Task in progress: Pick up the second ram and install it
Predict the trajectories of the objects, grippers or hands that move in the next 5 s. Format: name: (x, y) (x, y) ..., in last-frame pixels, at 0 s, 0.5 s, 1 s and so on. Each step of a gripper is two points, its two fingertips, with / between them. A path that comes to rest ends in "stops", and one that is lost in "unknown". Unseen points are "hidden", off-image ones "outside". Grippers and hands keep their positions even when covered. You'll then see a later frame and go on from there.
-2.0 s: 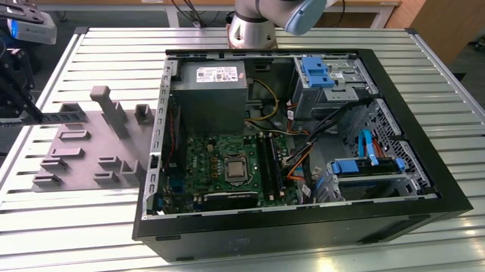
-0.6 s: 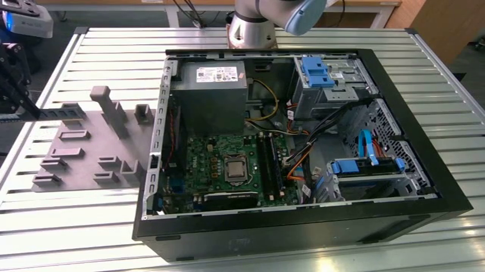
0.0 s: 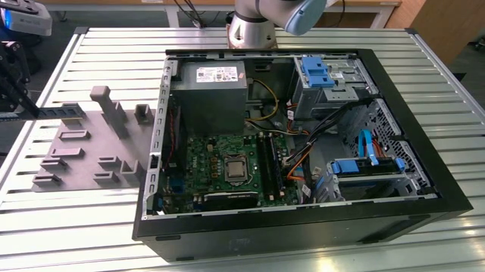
RAM stick: (34, 114) (33, 113) (31, 111) (30, 110) (28, 108) (27, 107) (25, 105) (21, 101) (17, 97) (14, 95) (12, 92)
gripper: (37, 124)/(36, 126) (36, 123)/(35, 125) (35, 121)/(34, 123) (34, 120)/(33, 122) (33, 119)/(32, 121) (32, 118)/(31, 120) (31, 116)/(30, 118) (27, 113)/(26, 115) (24, 110)/(23, 112) (21, 107)/(20, 109) (19, 105)/(18, 107)

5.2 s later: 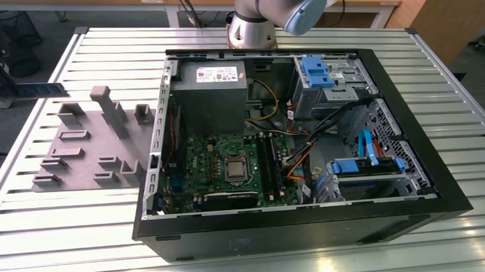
RAM stick: (11, 91) (9, 89) (8, 87) (8, 87) (10, 87) (13, 87) (15, 87) (17, 87) (18, 87) (19, 87) (23, 87)

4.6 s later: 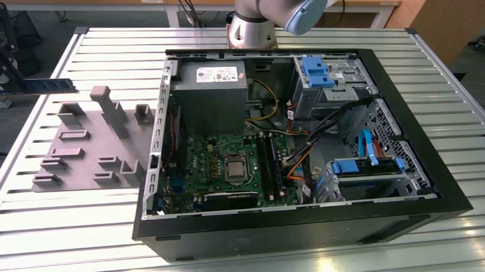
RAM stick: (19, 87) (25, 86) (29, 86) (30, 86) (33, 86) (35, 86) (37, 86) (38, 86) stops
gripper: (26, 100)/(25, 102) (27, 100)/(25, 102) (35, 100)/(35, 102) (37, 100)/(36, 102) (38, 100)/(37, 102) (40, 100)/(39, 102) (42, 100)/(41, 102) stops

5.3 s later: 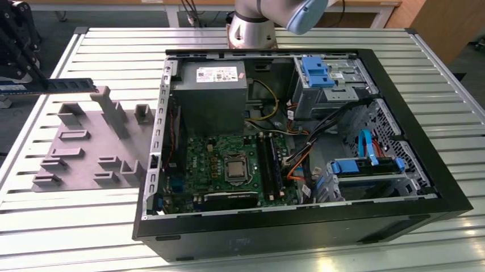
RAM stick: (42, 86) (47, 86) (50, 86) (53, 86) (55, 86) (58, 86) (60, 86) (62, 86) (65, 85) (66, 85) (69, 85)
gripper: (47, 99)/(46, 102) (51, 99)/(50, 102) (54, 99)/(53, 101) (56, 99)/(55, 101) (58, 99)/(57, 101) (60, 99)/(60, 101) (63, 99)/(62, 101) (65, 99)/(64, 101) (67, 99)/(66, 101) (69, 99)/(68, 101) (71, 99)/(71, 101)

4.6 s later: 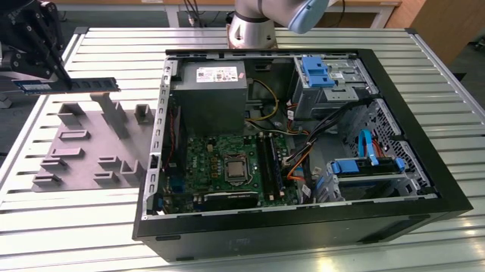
RAM stick: (67, 85) (70, 85) (72, 85) (73, 85) (75, 85) (77, 85) (78, 85) (80, 85) (82, 85) stops
gripper: (69, 99)/(69, 101) (72, 99)/(71, 101) (74, 99)/(73, 101) (76, 98)/(75, 101) (77, 98)/(77, 101) (78, 98)/(77, 101) (81, 98)/(80, 100) (82, 98)/(81, 100) stops

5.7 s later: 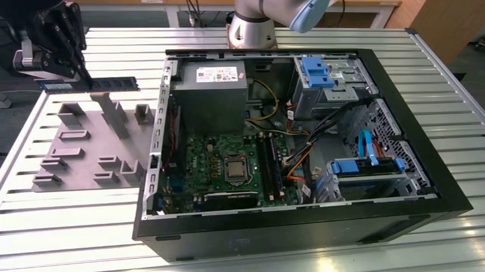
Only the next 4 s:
RAM stick: (88, 85) (90, 85) (93, 85) (96, 85) (99, 85) (106, 84) (112, 84) (119, 84) (125, 84)
gripper: (89, 98)/(88, 100) (91, 98)/(90, 100) (91, 98)/(91, 100) (93, 98)/(93, 100) (99, 98)/(98, 100) (106, 97)/(106, 100) (113, 97)/(112, 99) (119, 97)/(118, 99) (124, 97)/(123, 99)

